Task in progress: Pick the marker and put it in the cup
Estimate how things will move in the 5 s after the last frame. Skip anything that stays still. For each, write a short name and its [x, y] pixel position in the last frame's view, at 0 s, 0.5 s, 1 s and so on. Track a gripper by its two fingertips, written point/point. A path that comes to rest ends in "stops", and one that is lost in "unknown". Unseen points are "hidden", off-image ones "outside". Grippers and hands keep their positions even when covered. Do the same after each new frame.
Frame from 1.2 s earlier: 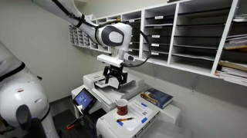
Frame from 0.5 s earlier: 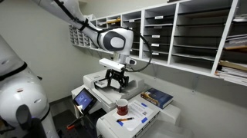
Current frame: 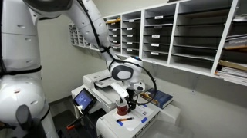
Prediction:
orange marker: [125, 120] [125, 120] [125, 119] [125, 120] [125, 122] [132, 110] [132, 105] [130, 101] [125, 96] [120, 96] [119, 100]
gripper: [129, 112]/[122, 103] [132, 120]/[127, 111] [132, 124]/[128, 116] [132, 122]/[129, 118] [131, 121]/[130, 120] [138, 107]/[137, 106] [135, 101]/[133, 101] [135, 95]/[133, 94] [128, 89]/[126, 89] [120, 90]/[118, 90] [119, 93]/[118, 93]

